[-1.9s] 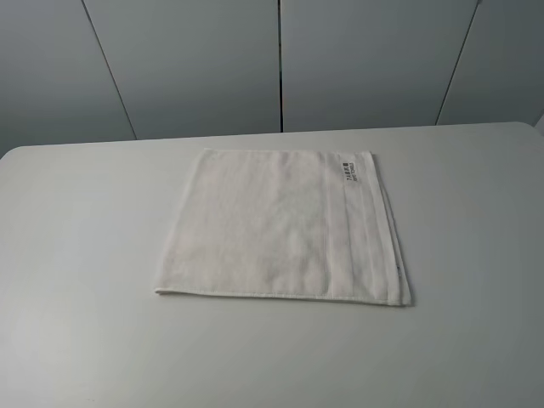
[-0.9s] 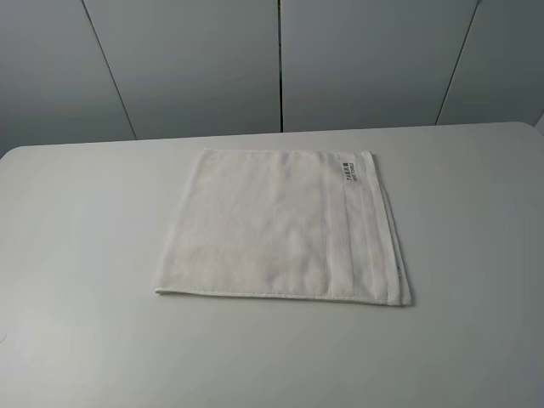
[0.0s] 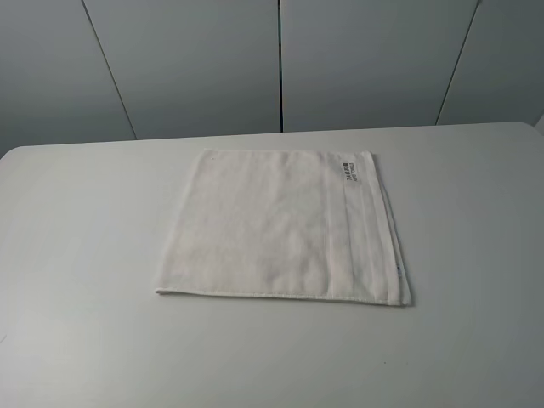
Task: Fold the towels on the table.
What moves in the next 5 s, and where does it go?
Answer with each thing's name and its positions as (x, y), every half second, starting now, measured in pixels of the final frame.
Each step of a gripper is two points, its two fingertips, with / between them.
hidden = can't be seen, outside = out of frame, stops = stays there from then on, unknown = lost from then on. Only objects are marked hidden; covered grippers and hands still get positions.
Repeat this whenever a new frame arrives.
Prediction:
left gripper: outside outside outside outside (110, 252)/(94, 201) (149, 304)/(145, 263) (160, 319)/(166, 273) (162, 321)/(173, 272) (162, 321)/(173, 272) (162, 321)/(173, 272) (163, 313)/(171, 276)
right gripper: outside outside outside outside (406, 229)/(433, 172) (394, 262)/(408, 204) (389, 269)/(400, 210) (388, 285)/(392, 226) (391, 313)/(385, 254) (391, 321)/(386, 271) (388, 310)/(385, 277)

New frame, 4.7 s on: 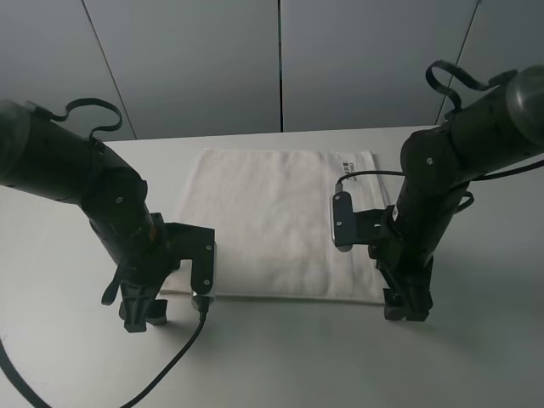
white towel: (284, 225) (284, 227) (285, 228) (286, 227) (291, 221) (295, 206) (299, 189) (309, 192) (318, 195) (324, 199) (324, 201)
left gripper: (162, 321)/(173, 272) (164, 307)/(170, 279) (166, 292)/(168, 286) (165, 282)/(167, 276) (163, 251)/(165, 245) (170, 215)/(171, 209) (191, 174)/(195, 167) (194, 168)/(195, 159) (196, 162)/(195, 151) (198, 158)/(194, 140) (192, 148)/(189, 123)
right gripper: (390, 317)/(387, 275) (386, 304)/(384, 279) (382, 291)/(381, 283) (384, 291)/(384, 283) (388, 282)/(391, 272) (383, 237)/(387, 228) (397, 194)/(399, 185) (396, 186)/(396, 178) (396, 179)/(394, 171) (385, 175)/(381, 153) (373, 170)/(367, 136)

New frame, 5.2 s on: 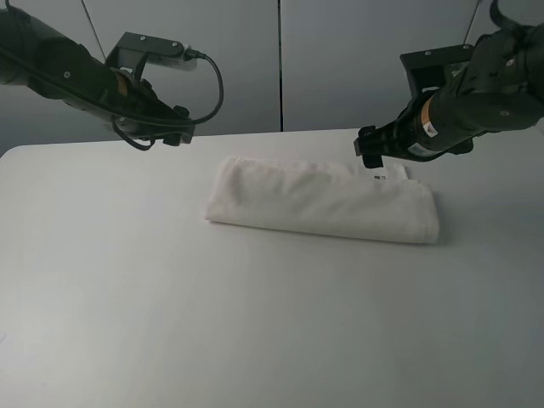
left gripper: (187, 143)/(185, 116) (176, 156)/(205, 154) (179, 171)/(218, 177) (185, 178)/(223, 184) (187, 183)/(224, 190) (188, 187)/(224, 194) stops
right gripper: (371, 167)/(365, 133) (372, 192)/(415, 175) (371, 189)/(430, 181) (378, 178)/(437, 176) (382, 184)/(440, 184) (381, 195)/(437, 194) (379, 202)/(434, 199) (381, 203)/(425, 197) (392, 202)/(401, 194) (387, 202)/(396, 193) (380, 192)/(389, 184)

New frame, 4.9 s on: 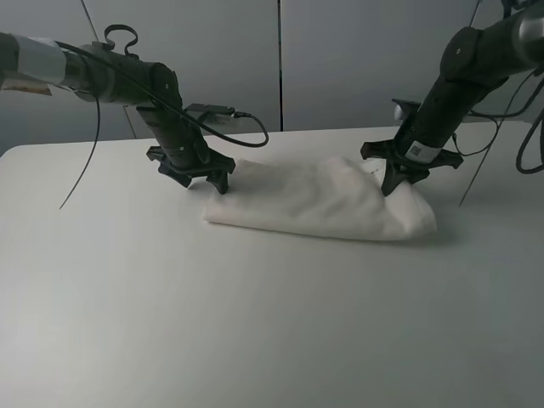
white towel: (321, 199) (311, 191) (296, 186) (276, 185) (265, 181) (262, 188) stops
left gripper: (187, 188)/(224, 194) (186, 188)/(223, 195) (186, 189)/(223, 196) (186, 190)/(223, 196) (190, 154)/(227, 160) (177, 119)/(216, 125) (139, 108)/(158, 86) (95, 103)/(90, 45) (52, 98)/(22, 5) outside outside
right gripper: (385, 196)/(394, 189) (354, 168)/(364, 161) (319, 150)/(329, 144) (275, 147)/(285, 143) (263, 143)/(272, 139) (234, 114)/(272, 141) (294, 104)/(344, 111) (379, 100)/(434, 72) (463, 96)/(524, 33) outside outside

